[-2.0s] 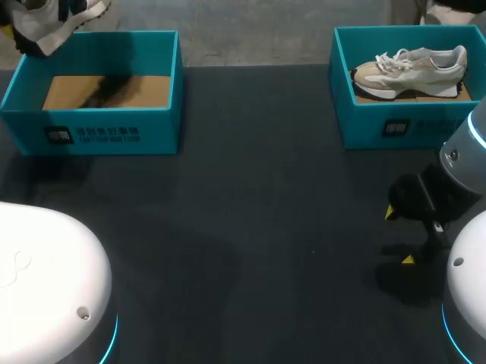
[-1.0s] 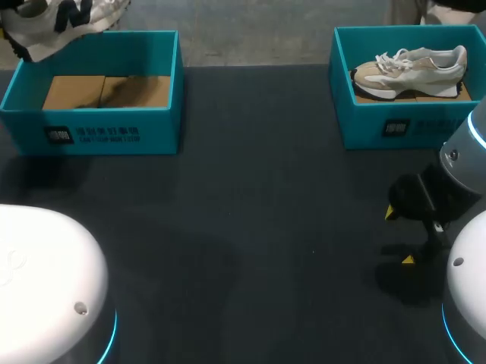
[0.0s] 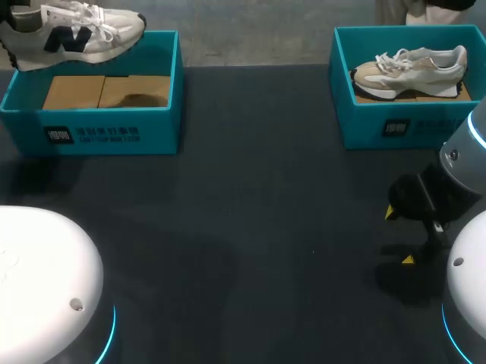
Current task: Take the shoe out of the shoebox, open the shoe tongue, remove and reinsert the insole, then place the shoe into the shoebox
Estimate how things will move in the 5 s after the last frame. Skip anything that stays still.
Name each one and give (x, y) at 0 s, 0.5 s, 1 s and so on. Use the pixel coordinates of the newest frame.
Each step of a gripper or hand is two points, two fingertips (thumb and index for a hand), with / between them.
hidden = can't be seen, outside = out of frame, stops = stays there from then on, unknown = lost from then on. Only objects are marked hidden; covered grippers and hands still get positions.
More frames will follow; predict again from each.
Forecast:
white sneaker with black logo: (70, 36) (74, 45) (79, 55) (85, 62) (90, 71) (89, 83) (96, 92) (101, 99) (105, 103) stops
human hand on the right: outside outside outside outside outside outside outside (417, 14)/(421, 17) (399, 3)/(403, 5) (381, 12)/(384, 16) (382, 17)/(386, 21)
robot's left gripper: (6, 38)/outside (4, 38)/outside (20, 52)/(12, 51) (26, 59)/(19, 58) (33, 65)/(26, 64) (30, 78)/(23, 77) (39, 93)/(32, 93) (46, 102)/(39, 101) (50, 106)/(43, 105) (52, 111)/(45, 110) (52, 113)/(45, 112)

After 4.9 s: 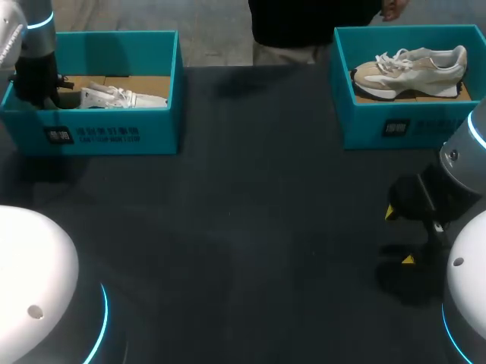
black smartphone: hidden hidden hidden hidden (127, 4) (123, 18) (122, 21) (123, 16) (127, 2) hidden hidden
human hand on the left: outside outside outside outside (153, 9)/(132, 19) (149, 27)/(128, 36) (149, 29)/(128, 39) (149, 22)/(131, 33) (149, 3)/(134, 17) outside outside
human hand on the right: (384, 16)/(387, 20) (377, 20)/(384, 24) (377, 20)/(383, 24) (376, 17)/(380, 23) (374, 15)/(377, 23) (373, 15)/(376, 23) (372, 16)/(375, 24) (371, 17)/(374, 24) (367, 17)/(370, 24) (360, 19)/(363, 25) (303, 13)/(306, 17)
robot's left gripper: (52, 113)/(45, 112) (54, 114)/(44, 113) (67, 101)/(33, 101) (63, 81)/(27, 80) (41, 68)/(2, 66) (29, 62)/outside stops
robot's right gripper: (407, 260)/(391, 221) (407, 260)/(391, 221) (407, 260)/(391, 221) (407, 260)/(391, 221) (407, 260)/(391, 221) (407, 260)/(391, 221) (407, 260)/(391, 221) (416, 227)/(414, 192) (427, 160)/(445, 133) (429, 153)/(449, 127) (424, 111)/(461, 93)

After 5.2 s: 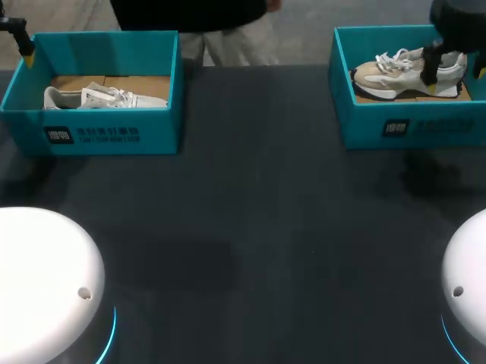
robot's right gripper: (432, 91)/(473, 77) (447, 61)/outside (445, 57)/outside (452, 42)/outside (453, 41)/outside (438, 45)/(479, 37) (436, 49)/(473, 39) (438, 48)/(474, 38) (446, 53)/(478, 43) (448, 55)/(476, 48) (451, 57)/(476, 51)

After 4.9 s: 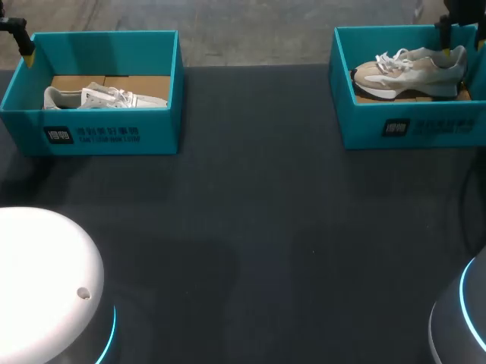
robot's right gripper: (450, 56)/(476, 49) (449, 60)/(472, 55) (447, 66)/(468, 61) (448, 66)/(470, 61) (449, 68)/(471, 64) (450, 72)/(471, 68) (447, 73)/(470, 68) (450, 73)/(465, 71) (444, 74)/(471, 70) (442, 77)/(465, 74) (442, 78)/(466, 75)

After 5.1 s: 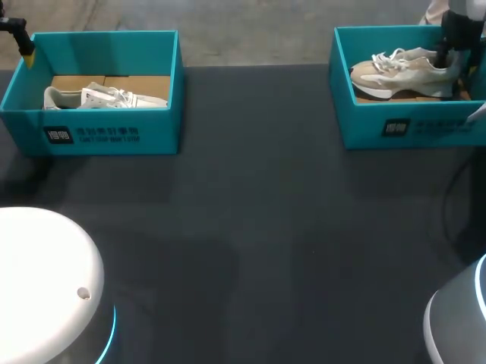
beige and white sneaker: (407, 74) (406, 75) (404, 75) (410, 57) (417, 36) (417, 2) (409, 0) (394, 15) (380, 30) (352, 64) (316, 110)
robot's right gripper: (442, 79)/(466, 75) (442, 80)/(462, 76) (450, 78)/(458, 77) (454, 67)/(460, 66) (472, 39)/(479, 38) (482, 2)/outside outside (448, 32)/(457, 32) (446, 48)/(455, 48) (426, 65)/(435, 65) (392, 118)/(401, 119)

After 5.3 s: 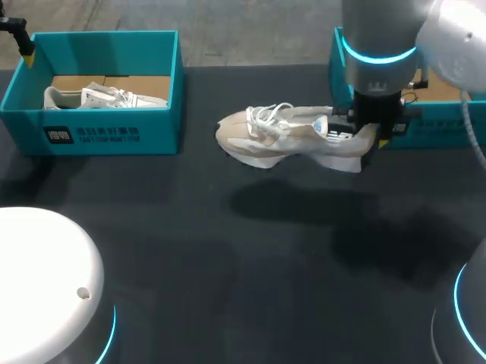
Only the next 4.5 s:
beige and white sneaker: (295, 138) (286, 150) (272, 171) (251, 208) (240, 234) (240, 244) (243, 249) stops
robot's right gripper: (369, 143)/(377, 144) (368, 144)/(377, 145) (350, 181)/(358, 181) (328, 219)/(336, 219) (312, 237)/(320, 237) (313, 245)/(320, 245) (315, 247)/(323, 247) (316, 249)/(324, 249) (311, 249)/(327, 249) (290, 233)/(333, 231)

